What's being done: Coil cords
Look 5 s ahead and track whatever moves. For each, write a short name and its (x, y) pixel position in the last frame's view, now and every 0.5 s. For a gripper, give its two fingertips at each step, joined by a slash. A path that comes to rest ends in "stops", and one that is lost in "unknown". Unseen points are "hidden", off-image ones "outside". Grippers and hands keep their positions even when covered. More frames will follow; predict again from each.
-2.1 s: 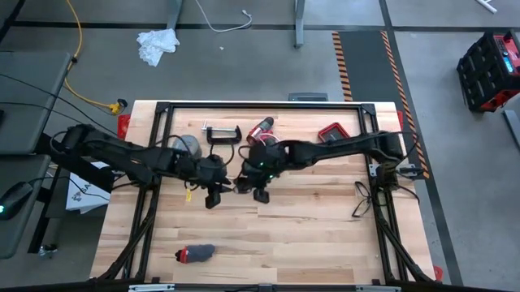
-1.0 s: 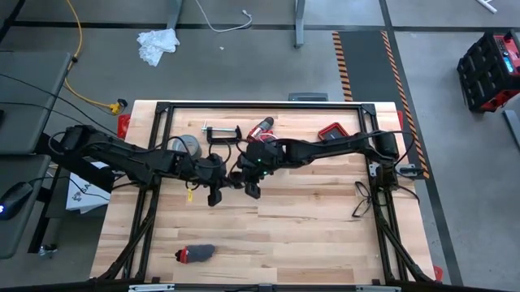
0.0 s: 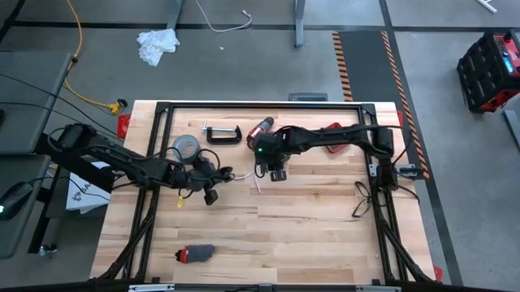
black cord spool: (226, 174) (227, 175) (228, 178) (229, 176) (231, 180) (233, 184) (234, 187) stops
white cord: (252, 171) (251, 173) (251, 174) (253, 165) (253, 164) (253, 164) (258, 168) (262, 170) (265, 171) stops
robot's left gripper: (223, 180)/(223, 180) (226, 181)/(226, 181) (226, 183)/(226, 183) (226, 181)/(226, 181) (230, 181)/(230, 181) (231, 188)/(231, 188) (231, 192)/(231, 192) stops
robot's right gripper: (269, 166)/(268, 159) (267, 161)/(267, 154) (270, 164)/(269, 158) (269, 154)/(269, 154) (271, 140)/(271, 140) (268, 163)/(268, 163) (271, 174)/(271, 174) (270, 176)/(270, 176) (271, 181)/(271, 181) (269, 183)/(269, 183) (268, 185)/(268, 185)

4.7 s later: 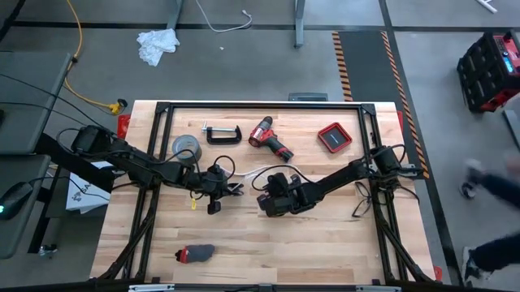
black cord spool: (235, 189) (235, 189) (235, 188) (234, 188) (233, 185) (235, 184) (238, 183) (239, 182) (235, 178) (227, 168) (222, 148)
white cord: (268, 173) (268, 173) (269, 173) (269, 174) (267, 174) (268, 174) (269, 174) (270, 174) (269, 174) (263, 179) (253, 176)
robot's left gripper: (230, 193)/(230, 194) (231, 193)/(231, 194) (231, 191)/(231, 194) (233, 186)/(234, 194) (230, 181)/(232, 190) (234, 183)/(236, 191) (235, 184)/(236, 189) (237, 186)/(237, 186) (231, 186)/(231, 186) (226, 174)/(226, 174) (221, 152)/(221, 152)
robot's right gripper: (268, 184)/(268, 184) (268, 186)/(268, 186) (268, 188)/(268, 188) (268, 190)/(268, 190) (268, 191)/(268, 191) (268, 191)/(268, 191) (267, 191)/(267, 191) (265, 191)/(265, 191) (263, 188)/(264, 187) (261, 159)/(267, 155) (270, 176)/(272, 169)

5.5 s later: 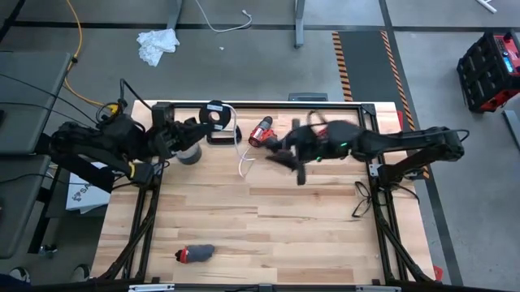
black cord spool: (215, 115) (220, 138) (227, 156) (238, 159) (244, 154) (246, 150) (248, 150) (251, 149) (252, 150) (252, 151) (247, 162)
white cord: (240, 150) (250, 167) (256, 181) (258, 184) (258, 181) (258, 179) (258, 179) (258, 180) (258, 181) (258, 182) (259, 188)
robot's left gripper: (215, 125)/(215, 125) (223, 135)/(223, 135) (223, 167)/(223, 167) (236, 164)/(236, 164) (239, 158)/(239, 158) (240, 154)/(240, 154) (245, 154)/(245, 154) (246, 155)/(246, 155) (247, 152)/(247, 155) (231, 139)/(233, 146) (223, 158)/(222, 166)
robot's right gripper: (265, 158)/(265, 149) (266, 142)/(266, 132) (258, 168)/(259, 160) (246, 170)/(248, 160) (252, 167)/(254, 158) (253, 160)/(256, 151) (252, 160)/(254, 153) (254, 157)/(255, 153) (255, 156)/(255, 156) (258, 154)/(258, 154) (250, 175)/(250, 175)

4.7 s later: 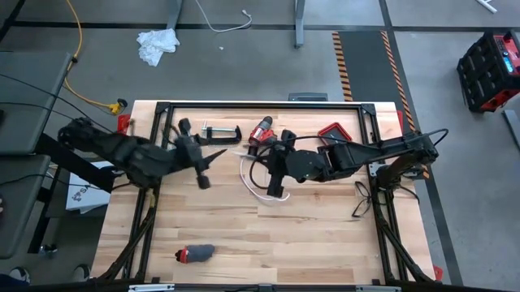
black cord spool: (253, 152) (244, 169) (243, 171) (243, 172) (243, 174) (242, 173) (240, 168) (237, 158) (238, 142) stops
robot's left gripper: (224, 141)/(226, 148) (223, 171)/(222, 177) (224, 166)/(224, 170) (228, 170)/(228, 175) (232, 179)/(232, 180) (228, 180)/(228, 183) (227, 172)/(230, 181) (223, 157)/(228, 167) (213, 138)/(220, 150) (210, 125)/(218, 137) (209, 124)/(209, 125)
robot's right gripper: (256, 160)/(256, 160) (249, 176)/(249, 176) (249, 179)/(249, 179) (249, 179)/(249, 179) (249, 179)/(249, 179) (248, 178)/(248, 178) (245, 173)/(245, 173) (242, 165)/(242, 165) (242, 148)/(242, 148) stops

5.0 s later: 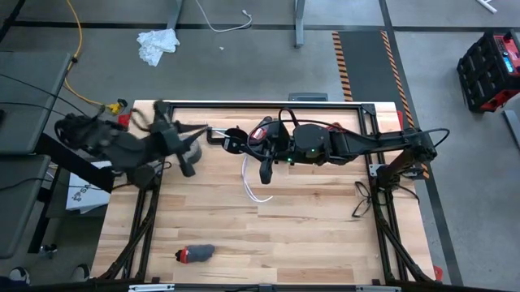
black cord spool: (236, 141) (236, 142) (236, 143) (236, 144) (236, 145) (236, 146) (235, 146) (234, 152) (236, 146) (246, 158) (249, 163)
white cord: (250, 177) (251, 178) (252, 178) (252, 180) (253, 181) (253, 181) (253, 181) (253, 183) (253, 180) (261, 186) (264, 188)
robot's left gripper: (209, 124)/(209, 125) (221, 124)/(221, 124) (227, 127)/(227, 127) (229, 133)/(229, 133) (228, 144)/(228, 144) (226, 148)/(226, 148) (224, 151)/(224, 151) (222, 155)/(225, 162) (218, 158)/(221, 168) (206, 172)/(211, 178) (221, 164)/(222, 173)
robot's right gripper: (240, 147)/(240, 147) (240, 147)/(240, 147) (242, 148)/(242, 148) (242, 149)/(242, 149) (242, 150)/(242, 150) (242, 149)/(242, 149) (241, 150)/(241, 150) (241, 151)/(241, 151) (241, 149)/(241, 149) (251, 162)/(251, 162) (253, 168)/(253, 168)

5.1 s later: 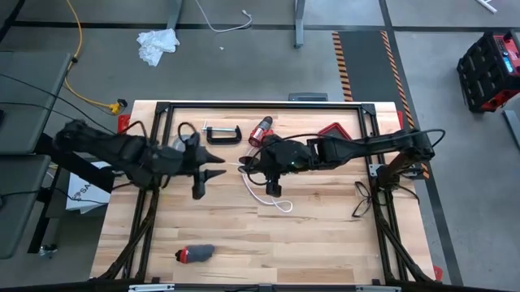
black cord spool: (249, 164) (248, 165) (247, 165) (247, 166) (248, 166) (248, 166) (248, 166) (248, 165) (243, 157) (226, 113) (231, 106)
white cord: (264, 188) (264, 188) (264, 189) (264, 189) (264, 189) (264, 189) (264, 189) (263, 188) (259, 184) (249, 153) (251, 145)
robot's left gripper: (225, 161)/(226, 171) (238, 161)/(238, 170) (241, 164)/(242, 173) (242, 167)/(242, 169) (239, 168)/(239, 171) (239, 165)/(239, 176) (240, 167)/(240, 176) (241, 170)/(241, 170) (235, 165)/(236, 165) (224, 120)/(224, 120) (225, 113)/(225, 113)
robot's right gripper: (253, 169)/(253, 169) (252, 170)/(252, 170) (251, 171)/(251, 171) (251, 171)/(251, 171) (252, 171)/(252, 171) (252, 171)/(252, 171) (251, 171)/(251, 171) (251, 171)/(251, 171) (250, 156)/(252, 146) (259, 179)/(260, 170) (244, 144)/(242, 139)

